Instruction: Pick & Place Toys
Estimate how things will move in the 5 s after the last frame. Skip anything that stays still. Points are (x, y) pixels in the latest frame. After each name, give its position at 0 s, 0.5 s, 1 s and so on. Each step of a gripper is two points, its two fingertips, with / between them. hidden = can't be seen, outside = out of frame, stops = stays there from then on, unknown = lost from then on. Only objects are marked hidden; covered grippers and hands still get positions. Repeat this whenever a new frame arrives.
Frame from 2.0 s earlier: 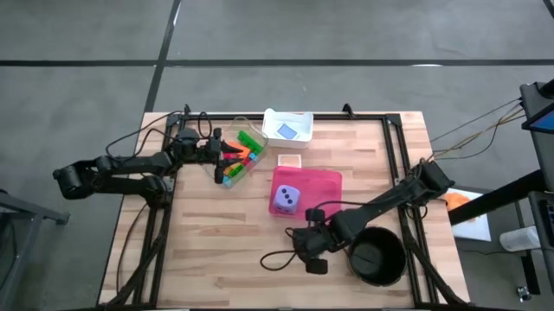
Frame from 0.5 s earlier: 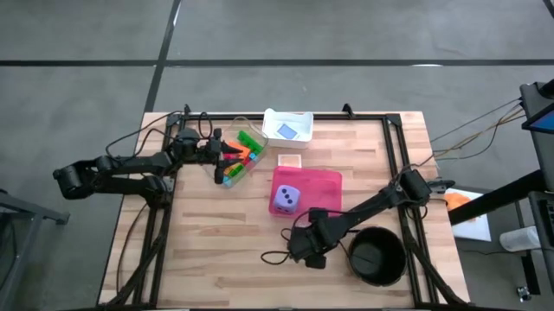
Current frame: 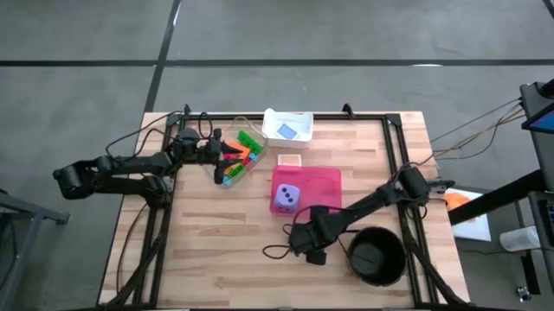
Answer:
white printed card box: hidden hidden hidden hidden hidden (253, 238) (253, 198) (275, 134) (289, 115) (290, 119) (288, 124)
robot's right gripper: (314, 248)/(316, 226) (314, 249)/(315, 231) (314, 249)/(314, 233) (300, 262)/(297, 245) (275, 262)/(269, 245) (250, 262)/(241, 244) (255, 215)/(250, 197) (275, 139)/(277, 124) (284, 127)/(289, 115) (287, 129)/(292, 118) (286, 132)/(293, 117)

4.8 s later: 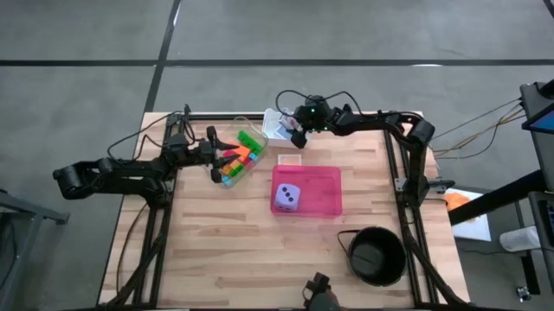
pink plastic tray: (306, 191) (306, 191) (306, 191) (306, 191) (306, 191) (306, 191) (306, 191) (306, 191) (305, 197) (303, 206) (301, 214)
large purple die: (287, 197) (287, 197) (287, 197) (287, 197) (287, 197) (287, 197) (287, 197) (287, 197) (285, 202) (283, 209) (280, 216)
robot's right gripper: (287, 130)/(292, 119) (286, 129)/(291, 119) (273, 135)/(275, 121) (275, 140)/(276, 124) (282, 145)/(283, 127) (294, 154)/(297, 140) (310, 163)/(313, 150) (308, 157)/(308, 156) (308, 171)/(308, 171) (309, 194)/(308, 194) (298, 183)/(298, 182)

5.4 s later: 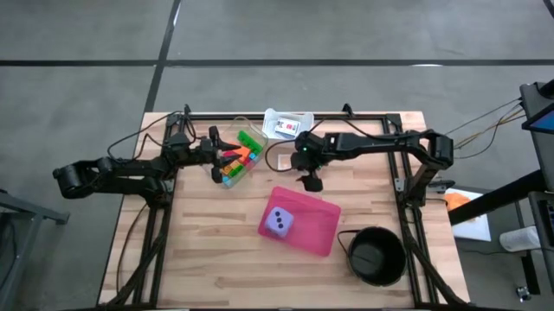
robot's right gripper: (297, 181)/(294, 167) (293, 177)/(291, 158) (290, 176)/(287, 158) (289, 170)/(287, 151) (291, 171)/(289, 154) (293, 171)/(289, 153) (292, 175)/(289, 156) (301, 182)/(298, 164) (290, 184)/(288, 166) (270, 175)/(268, 155) (274, 173)/(273, 161)

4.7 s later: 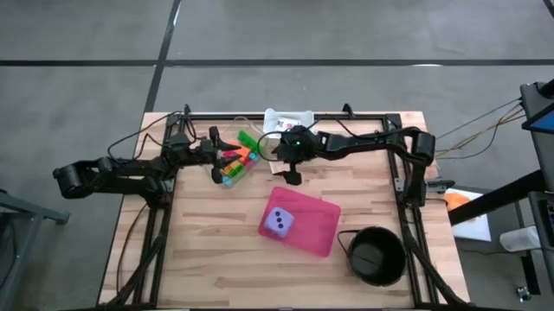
pale pink card box: (280, 165) (280, 165) (280, 165) (298, 167) (311, 168) (310, 168) (309, 168) (309, 168) (309, 170) (309, 167) (302, 154)
robot's right gripper: (273, 174)/(271, 154) (277, 167)/(277, 166) (288, 166)/(288, 166) (309, 171)/(309, 171) (313, 170)/(313, 169) (304, 170)/(305, 159) (309, 178)/(311, 161) (311, 179)/(312, 161) (312, 181)/(312, 164) (313, 178)/(312, 164) (293, 169)/(293, 153)

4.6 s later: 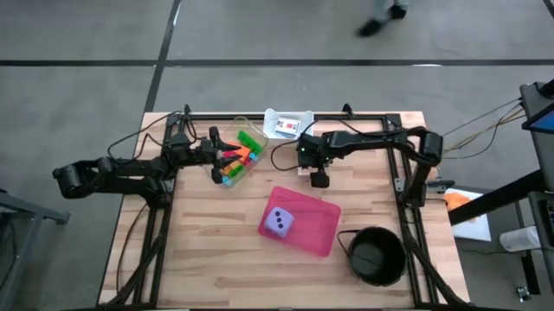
pale pink card box: (309, 167) (300, 151) (292, 136) (288, 129) stops
robot's left gripper: (242, 149)/(243, 156) (242, 149)/(243, 156) (242, 149)/(243, 157) (242, 149)/(243, 157) (242, 149)/(243, 157) (242, 148)/(243, 156) (237, 147)/(238, 155) (222, 156)/(222, 163) (225, 171)/(225, 177) (226, 182)/(225, 186) (226, 186)/(225, 191)
robot's right gripper: (312, 176)/(311, 162) (290, 168)/(290, 152) (289, 147)/(292, 133) (286, 133)/(290, 120) (290, 136)/(293, 123) (287, 131)/(290, 119) (280, 134)/(282, 122) (305, 144)/(308, 132) (317, 150)/(319, 138) (320, 144)/(324, 132) (340, 148)/(343, 135)

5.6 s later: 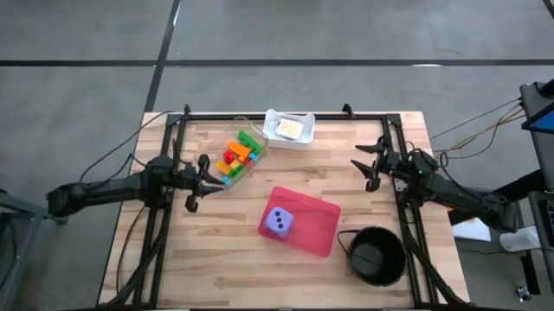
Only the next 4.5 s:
robot's left gripper: (225, 186)/(224, 190) (222, 175)/(221, 180) (222, 176)/(220, 180) (222, 176)/(221, 181) (219, 183)/(217, 187) (222, 176)/(221, 181) (222, 178)/(221, 183) (221, 178)/(220, 183) (222, 171)/(222, 175) (222, 191)/(221, 197)
robot's right gripper: (350, 160)/(354, 147) (350, 161)/(353, 148) (348, 154)/(353, 143) (351, 167)/(355, 154) (352, 170)/(355, 157) (350, 172)/(353, 160) stops

